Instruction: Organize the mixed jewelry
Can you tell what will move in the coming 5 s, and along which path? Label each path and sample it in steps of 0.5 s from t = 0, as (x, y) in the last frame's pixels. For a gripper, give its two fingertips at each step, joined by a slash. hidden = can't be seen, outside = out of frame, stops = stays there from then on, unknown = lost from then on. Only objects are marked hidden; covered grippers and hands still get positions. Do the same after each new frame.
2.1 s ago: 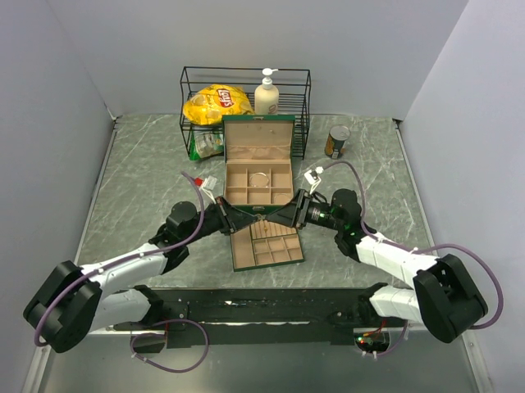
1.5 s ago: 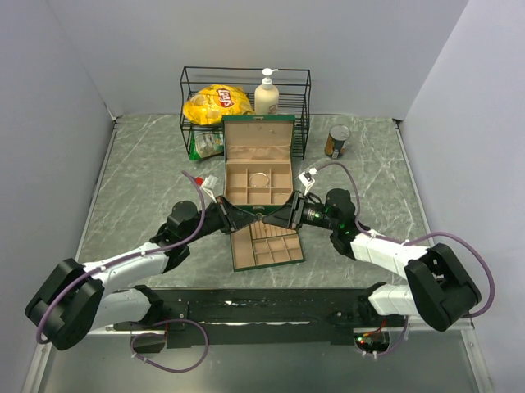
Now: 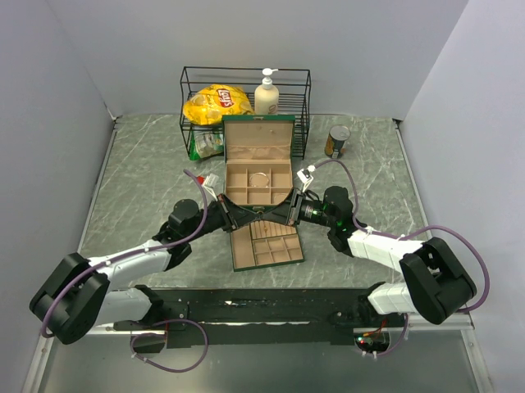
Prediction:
small gold ring: (260, 214) (261, 214) (266, 216) (280, 223) (285, 228) stops
robot's left gripper: (260, 216)/(260, 216) (260, 216)/(260, 216) (256, 213)/(260, 212) (226, 202)/(245, 198) (189, 208)/(217, 202) (178, 219)/(207, 215) (176, 218)/(205, 214) (177, 218)/(206, 215) stops
robot's right gripper: (261, 215)/(261, 215) (261, 215)/(261, 215) (264, 216)/(264, 216) (278, 220)/(279, 220) (288, 227)/(288, 227) (289, 226)/(290, 226) (288, 227)/(289, 227) (289, 228)/(289, 228) (288, 228)/(288, 228) (285, 228)/(289, 227) (282, 222)/(287, 221)

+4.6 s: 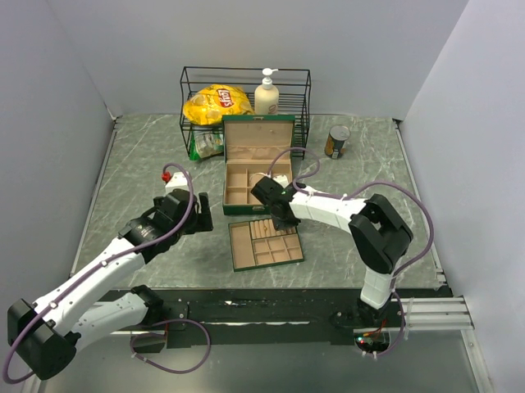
small gold ring: (286, 228) (286, 228) (286, 227) (286, 227) (286, 227) (286, 227) (286, 227) (286, 227) (286, 227) (280, 228) (266, 229)
green tray with beige compartments: (266, 244) (266, 244) (266, 244) (266, 244) (266, 244) (266, 244) (266, 244) (266, 244) (266, 244) (259, 244) (244, 243)
robot's right gripper: (284, 227)/(289, 226) (284, 223)/(287, 222) (286, 225)/(286, 225) (284, 224)/(284, 224) (287, 214)/(287, 214) (289, 223)/(289, 223) (287, 224)/(287, 224) (286, 225)/(286, 225) (291, 212)/(301, 212) (289, 238)/(305, 240) (264, 245)/(280, 247)

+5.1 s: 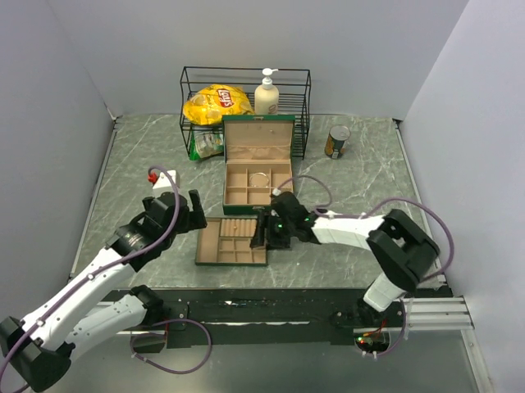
small gold ring: (254, 228) (222, 223) hidden (212, 223) stops
green tray with beige compartments: (232, 242) (198, 236) (189, 236) stops
green lidded jewelry box: (258, 166) (258, 166) (258, 166) (258, 166) (258, 166) (264, 168) (262, 179) (257, 197) (255, 205) stops
robot's left gripper: (173, 216)/(202, 212) (164, 215)/(194, 208) stops
robot's right gripper: (251, 244)/(266, 246) (216, 235)/(232, 236) (211, 228)/(228, 226) (225, 198)/(242, 194) (220, 196)/(232, 194) (236, 203)/(237, 203) (239, 218)/(239, 218) (231, 237)/(231, 237) (226, 249)/(231, 249) (256, 223)/(274, 222) (319, 217)/(333, 222)

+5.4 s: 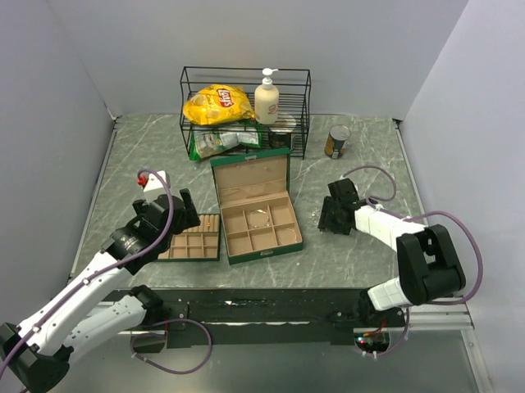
thin silver necklace: (317, 218) (317, 218) (317, 218) (317, 218) (317, 218) hidden hidden (317, 218) (317, 216) (317, 208) (307, 200)
robot's right gripper: (321, 227)/(334, 230) (324, 224)/(332, 225) (326, 221)/(326, 221) (327, 213)/(327, 213) (317, 223)/(330, 225) (315, 224)/(326, 224) (318, 224)/(323, 224) (321, 224)/(321, 224) (326, 213)/(326, 213) (323, 192)/(323, 192) (307, 172)/(307, 172)

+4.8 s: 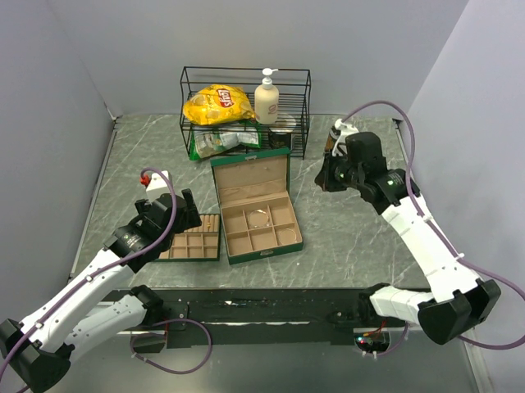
green lidded jewelry box: (255, 206) (255, 206) (255, 206) (255, 206) (255, 206) (255, 206) (255, 206) (255, 206) (255, 206) (265, 212) (271, 217)
thin silver necklace: (317, 201) (291, 198) (273, 193) (265, 186) (265, 183) (266, 182) (266, 182) (266, 183) (266, 183) (275, 189) (279, 193)
robot's right gripper: (316, 180)/(316, 180) (292, 172)/(292, 172) (274, 169)/(274, 169) (264, 163)/(264, 163) (265, 162)/(265, 162) (269, 160)/(269, 160) (270, 173)/(275, 171) (285, 191)/(296, 188) (296, 223)/(304, 222) (307, 229)/(307, 229) (309, 230)/(324, 227)

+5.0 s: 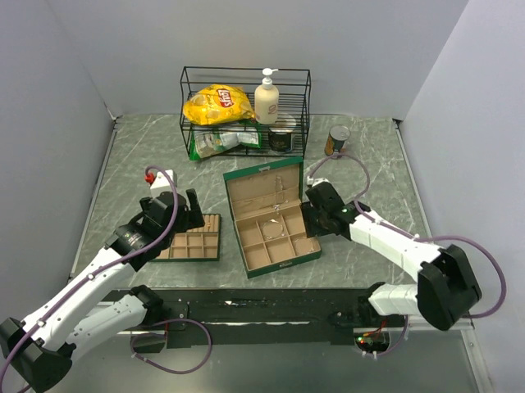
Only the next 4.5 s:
robot's left gripper: (170, 216)/(199, 211) (179, 222)/(209, 220) (171, 216)/(201, 211) (173, 215)/(202, 210) (173, 215)/(202, 210) (173, 215)/(202, 210) (173, 215)/(202, 209) (173, 215)/(202, 209) (173, 214)/(202, 209) (181, 211)/(209, 209)
robot's right gripper: (309, 230)/(324, 227) (290, 201)/(302, 205) (269, 198)/(275, 205) (265, 188)/(269, 194) (263, 190)/(268, 197) (264, 195)/(269, 201) (266, 192)/(271, 199) (268, 193)/(271, 196) (270, 195)/(270, 195) (270, 197)/(270, 197)

